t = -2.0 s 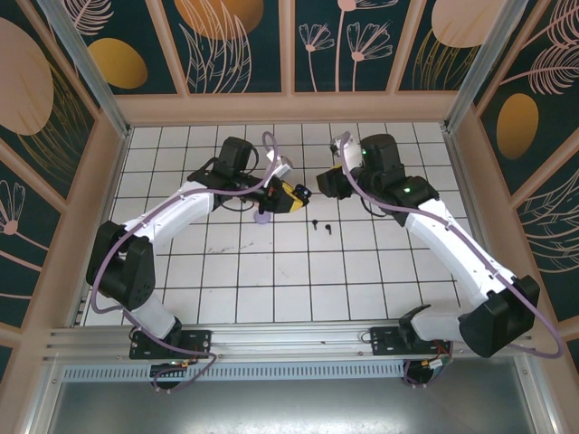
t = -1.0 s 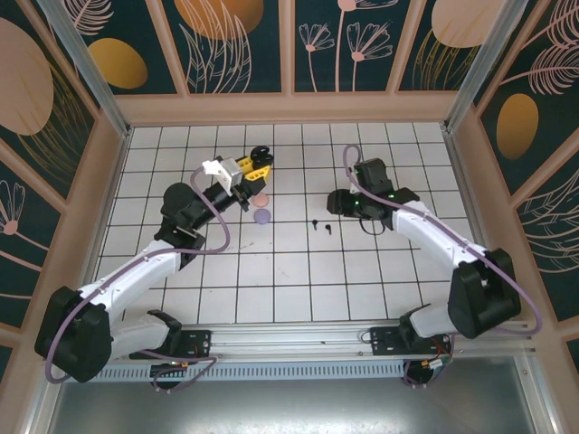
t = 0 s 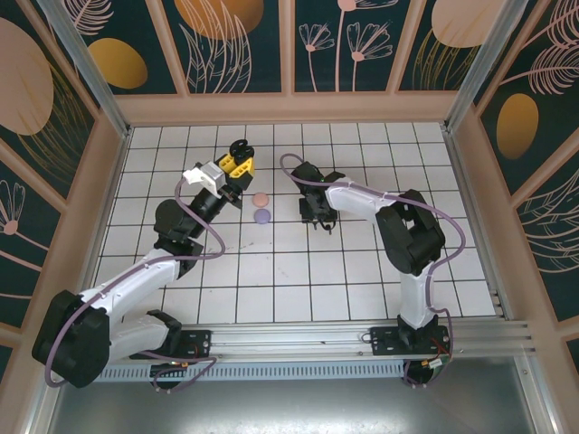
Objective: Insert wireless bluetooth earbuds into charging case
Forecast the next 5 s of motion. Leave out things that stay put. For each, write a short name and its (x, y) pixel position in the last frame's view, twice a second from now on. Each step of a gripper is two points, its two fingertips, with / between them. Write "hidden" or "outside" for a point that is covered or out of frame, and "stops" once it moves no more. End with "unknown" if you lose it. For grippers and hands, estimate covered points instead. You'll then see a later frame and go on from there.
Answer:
black earbud charging case: (242, 151) (241, 152) (242, 154) (244, 157) (249, 161) (256, 165) (263, 170) (267, 171) stops
black wireless earbud: (315, 224) (315, 224) (315, 223) (315, 221) (307, 210) (293, 192) (280, 174) hidden hidden hidden hidden
robot's left gripper: (245, 154)/(251, 158) (244, 155)/(250, 159) (245, 155)/(250, 160) (246, 157)/(251, 162) (250, 167)/(255, 172) (252, 170)/(257, 175) (267, 174)/(271, 180) (272, 176)/(275, 182) stops
robot's right gripper: (309, 217)/(321, 216) (310, 220)/(320, 219) (310, 221)/(318, 220) (312, 220)/(316, 219) (307, 181)/(311, 181) (295, 151)/(299, 150) (277, 150)/(280, 148) (270, 156)/(273, 154) (265, 165)/(267, 162) stops

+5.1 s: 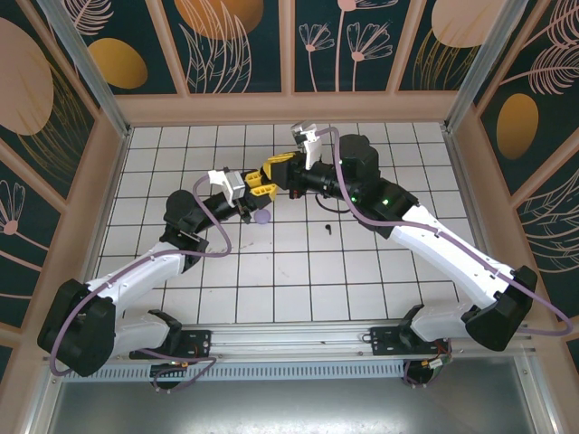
robot's right gripper: (266, 163)/(269, 161) (267, 162)/(269, 161) (275, 163)/(276, 162) (275, 162)/(276, 161) (276, 162)/(277, 161) (269, 167)/(270, 166) (268, 167)/(269, 166) (269, 166)/(270, 165) (270, 170)/(270, 169) (265, 178)/(276, 165) (312, 139)/(330, 133)

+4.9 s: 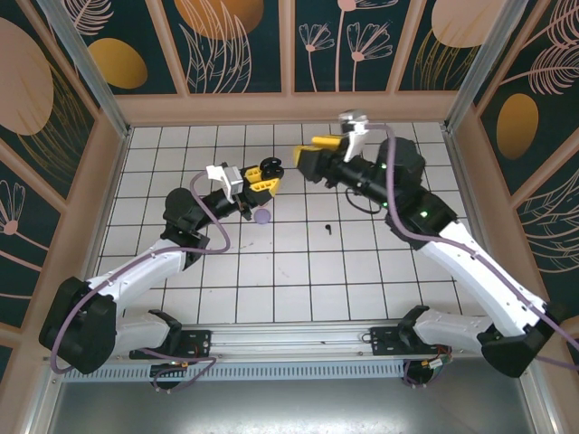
black earbud charging case: (271, 169) (268, 174) (275, 179) (283, 183) (286, 179) (287, 174) (289, 173) stops
black wireless earbud: (274, 171) (271, 175) (278, 180) (285, 185) hidden hidden hidden hidden hidden hidden hidden
robot's left gripper: (275, 173)/(278, 179) (271, 177)/(274, 183) (271, 185)/(274, 192) (286, 191)/(287, 197) (291, 181)/(292, 187) (293, 177)/(294, 183) stops
robot's right gripper: (296, 148)/(313, 138) (328, 187)/(346, 191) (332, 206)/(349, 211) (322, 156)/(334, 155) (292, 166)/(297, 163) (283, 170)/(291, 165) (286, 171)/(296, 165) (282, 175)/(292, 169) (283, 172)/(291, 167) (282, 168)/(285, 166) (284, 158)/(286, 156)

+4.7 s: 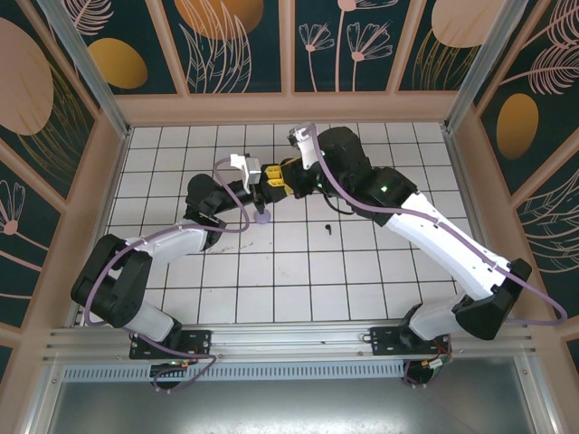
robot's right gripper: (283, 166)/(286, 165) (286, 149)/(288, 148) (292, 153)/(294, 152) (294, 158)/(295, 158) (293, 160)/(294, 160) (290, 162)/(292, 162) (290, 164)/(291, 163) (287, 163)/(288, 163) (289, 158)/(291, 157) (291, 168)/(292, 167) (292, 167)/(293, 167)

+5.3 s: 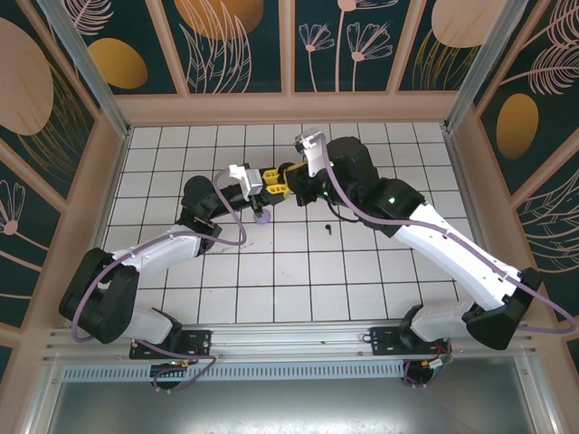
black earbud charging case: (287, 174) (288, 172) (289, 170) (290, 170) (291, 171) (291, 170) (288, 168) (276, 166) stops
black wireless earbud: hidden hidden (295, 172) hidden hidden hidden (314, 225) (313, 220) stops
robot's left gripper: (292, 177)/(294, 184) (292, 174)/(294, 181) (293, 174)/(295, 180) (293, 174)/(295, 180) (294, 175)/(296, 182) (294, 174)/(296, 180) (291, 170)/(293, 176) (278, 170)/(282, 175) stops
robot's right gripper: (286, 172)/(287, 171) (277, 174)/(294, 164) (317, 142)/(339, 138) (285, 176)/(307, 166) (291, 169)/(312, 161) (299, 163)/(320, 156) (321, 157)/(342, 156) (331, 212)/(349, 214) (330, 225)/(342, 224) (324, 225)/(335, 224) (322, 227)/(332, 225)

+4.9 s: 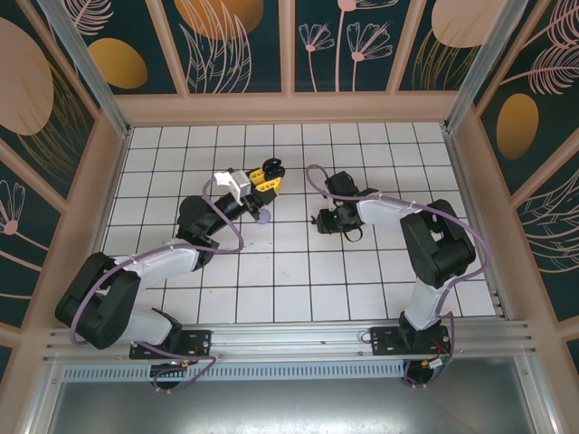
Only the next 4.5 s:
black wireless earbud: (328, 229) (328, 229) hidden hidden hidden hidden hidden hidden hidden (283, 167)
robot's right gripper: (322, 227)/(332, 225) (325, 227)/(332, 225) (327, 225)/(329, 225) (325, 167)/(327, 166) (296, 141)/(298, 140) (283, 158)/(284, 157) (284, 159)/(284, 159) (281, 167)/(281, 166) (271, 168)/(290, 155) (331, 126)/(354, 124)

